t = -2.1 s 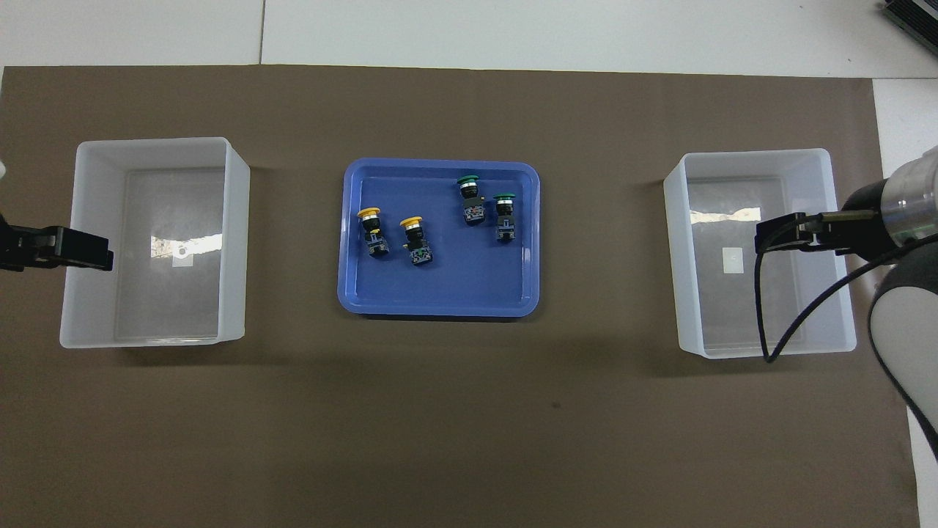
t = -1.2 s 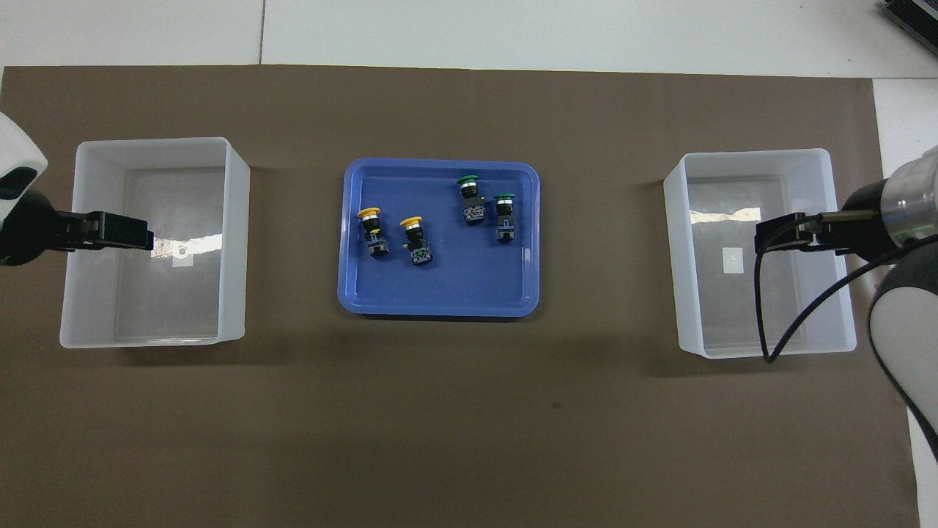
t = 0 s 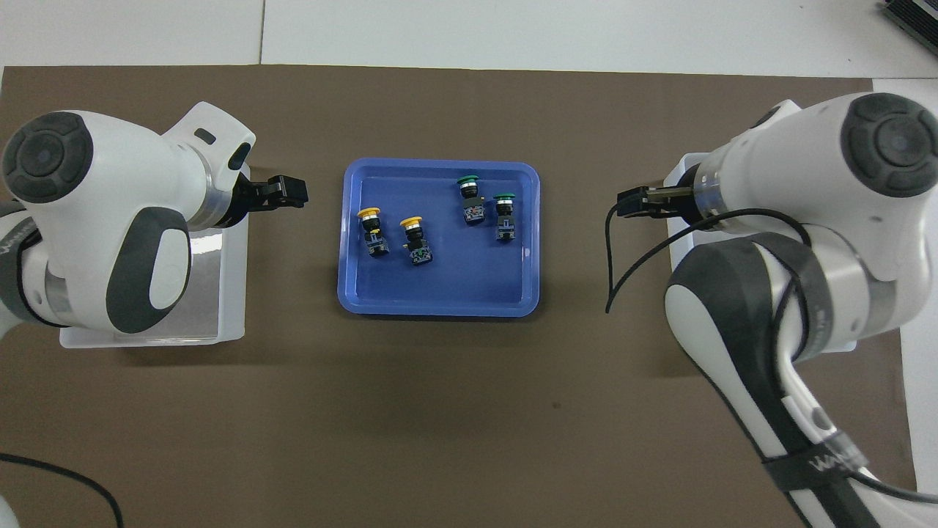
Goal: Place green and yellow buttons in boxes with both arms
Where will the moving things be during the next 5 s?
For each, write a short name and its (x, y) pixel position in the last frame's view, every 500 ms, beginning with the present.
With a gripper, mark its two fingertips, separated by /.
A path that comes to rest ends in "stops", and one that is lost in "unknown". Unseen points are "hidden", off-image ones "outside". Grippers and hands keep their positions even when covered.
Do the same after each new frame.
yellow push button: (374, 232) (374, 232) (374, 232) (374, 232) (374, 232) (377, 232) (349, 212) (241, 196) (140, 201) (171, 227) (209, 239)
green push button: (504, 217) (504, 217) (504, 217) (504, 217) (522, 204) (602, 189) (685, 188) (740, 208) (766, 228) stops
robot's left gripper: (309, 199)/(253, 212) (351, 203)/(300, 217) (391, 205)/(344, 224) (390, 209)/(348, 226) (386, 219)/(358, 230) (381, 222)/(366, 228) (366, 198)/(348, 205) (246, 173)/(225, 181) (123, 188)/(102, 192) (178, 220)/(159, 222) (216, 233)/(198, 234)
robot's right gripper: (627, 209)/(569, 207) (561, 221)/(508, 224) (532, 216)/(485, 219) (511, 222)/(490, 224) (531, 212)/(513, 210) (612, 200)/(593, 196) (704, 192)/(684, 187) (770, 221)/(750, 217) (774, 234)/(756, 233) (776, 229)/(756, 228) (767, 199)/(721, 200)

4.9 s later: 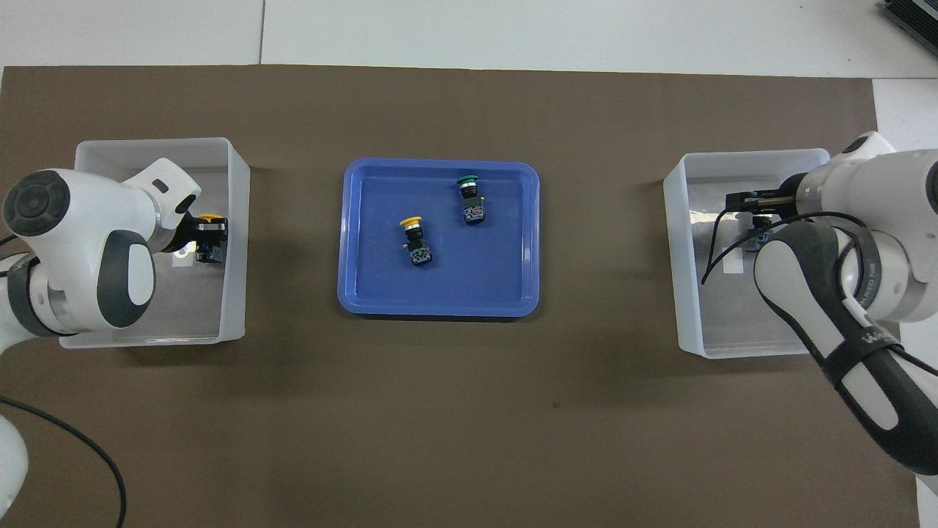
yellow push button: (416, 241) (416, 241) (416, 241) (416, 241) (416, 241) (416, 241) (417, 239) (418, 238) (412, 239) (409, 227) (332, 200)
green push button: (472, 199) (472, 199) (472, 199) (472, 199) (472, 199) (470, 198) (567, 194) (682, 191) (743, 213) (730, 230) (725, 232)
robot's left gripper: (218, 232)/(200, 233) (222, 232)/(178, 234) (182, 187)/(124, 189) (250, 159)/(192, 168) (352, 166)/(300, 178) (367, 182)/(322, 193) (404, 202)/(365, 210) (423, 230)/(387, 236) (416, 233)/(395, 237) (413, 220)/(391, 225) (340, 188)/(316, 197)
robot's right gripper: (773, 203)/(730, 204) (704, 180)/(651, 182) (593, 184)/(542, 201) (523, 189)/(476, 206) (492, 200)/(445, 213) (481, 201)/(460, 207) (546, 184)/(523, 187) (694, 200)/(669, 199) (761, 228)/(737, 227) (743, 237)/(722, 238) (758, 232)/(711, 234)

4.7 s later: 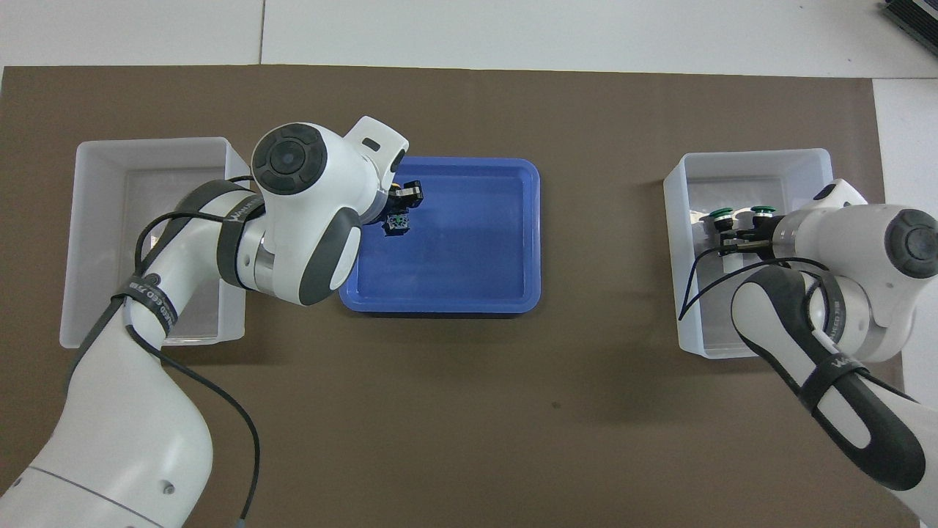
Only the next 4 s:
yellow push button: (396, 211) (284, 192) (180, 211) (124, 226) (140, 234) (154, 236) stops
robot's left gripper: (399, 204)/(377, 210) (281, 183)/(255, 193) (160, 199)/(135, 206) (137, 227)/(113, 233) (164, 229)/(142, 234) (147, 211)/(92, 221) (93, 216)/(17, 219) (139, 238)/(61, 238) (129, 232)/(50, 234)
robot's right gripper: (744, 239)/(719, 240) (770, 219)/(717, 221) (821, 222)/(759, 222) (890, 219)/(818, 217) (898, 233)/(821, 234) (890, 232)/(814, 234) (886, 232)/(810, 234) stops

